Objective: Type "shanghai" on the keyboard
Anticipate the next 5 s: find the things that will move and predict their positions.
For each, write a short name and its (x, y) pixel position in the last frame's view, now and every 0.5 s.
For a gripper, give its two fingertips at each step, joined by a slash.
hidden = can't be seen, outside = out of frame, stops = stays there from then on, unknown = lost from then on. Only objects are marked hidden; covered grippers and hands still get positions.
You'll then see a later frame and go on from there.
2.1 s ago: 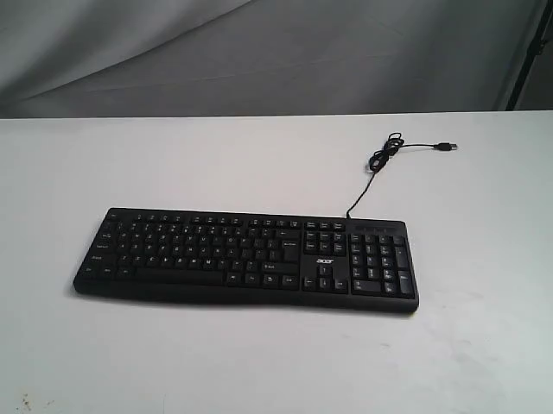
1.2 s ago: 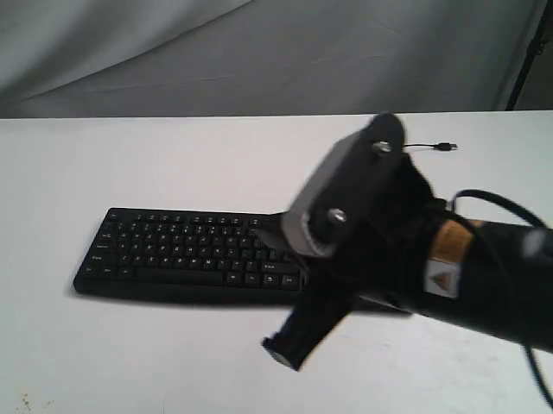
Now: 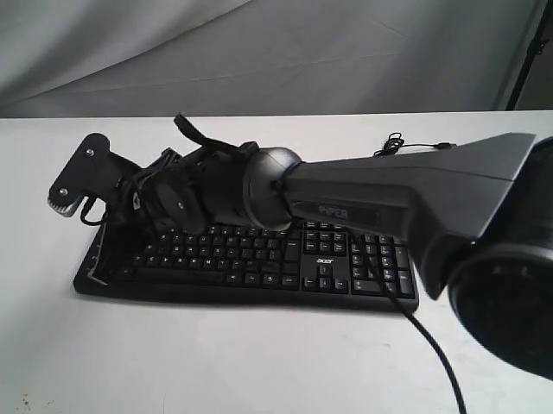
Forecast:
robot's right gripper: (113, 219)/(113, 219) (117, 231)/(117, 231) (118, 234)/(118, 234) (126, 232)/(126, 232) (129, 239)/(129, 239) (129, 238)/(129, 238) (130, 239)/(130, 239) (126, 229)/(126, 229) (179, 227)/(179, 227) (184, 236)/(184, 236) (186, 233)/(186, 233)

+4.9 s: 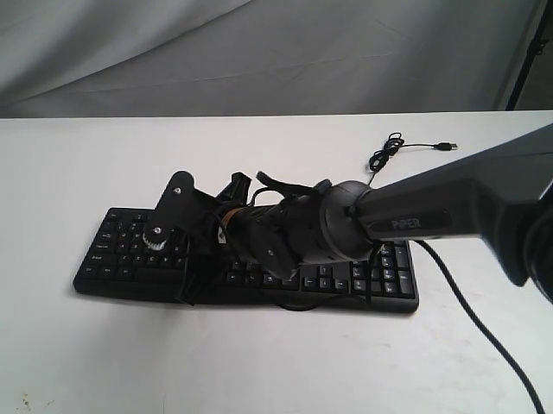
robot's right gripper: (186, 233)/(186, 233) (186, 240)/(186, 240) (186, 241)/(186, 241) (187, 243)/(187, 243) (182, 230)/(182, 230) (104, 231)/(104, 231) (112, 235)/(112, 235) (113, 237)/(113, 237) (113, 237)/(113, 237) (115, 241)/(115, 241) (176, 228)/(176, 228)

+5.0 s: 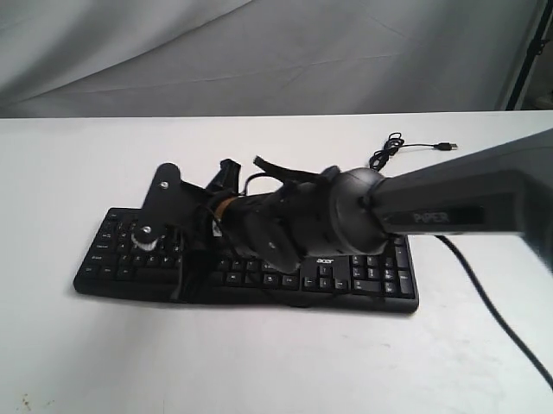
robot's right gripper: (176, 228)/(176, 228) (190, 240)/(190, 240) (189, 246)/(189, 246) (185, 251)/(185, 251) (187, 256)/(187, 256) (189, 257)/(189, 257) (188, 256)/(188, 256) (188, 256)/(188, 256) (188, 256)/(188, 256) (171, 234)/(171, 234) (173, 233)/(173, 233)

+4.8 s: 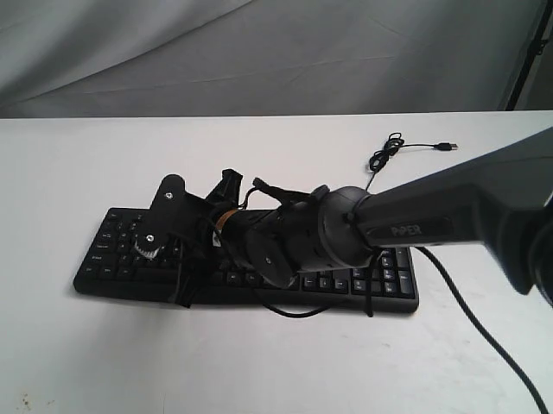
robot's right gripper: (177, 231)/(177, 231) (166, 236)/(166, 236) (169, 243)/(169, 243) (170, 245)/(170, 245) (180, 236)/(180, 236) (183, 243)/(183, 243) (185, 243)/(185, 243) (117, 218)/(117, 218) (108, 235)/(108, 235) stops

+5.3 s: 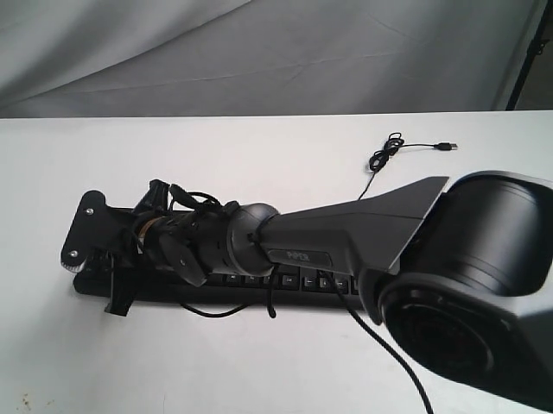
robot's right gripper: (113, 244)/(113, 244) (120, 238)/(120, 238) (116, 224)/(116, 224) (212, 216)/(212, 216) (212, 224)/(212, 224) (210, 224)/(210, 224) (212, 230)/(212, 230) (213, 233)/(213, 233) (238, 193)/(238, 193) (372, 286)/(372, 286) (529, 281)/(529, 281)

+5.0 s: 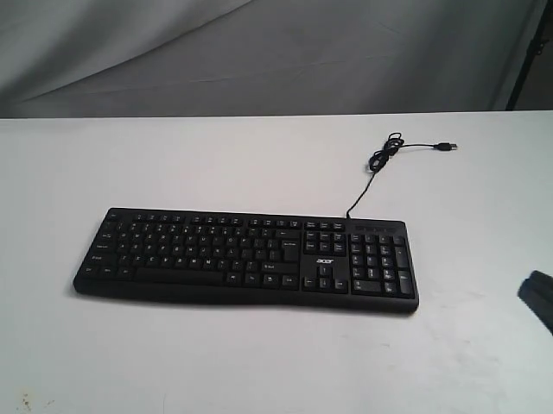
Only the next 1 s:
robot's right gripper: (529, 281)/(529, 281) outside (543, 345)/(543, 345)

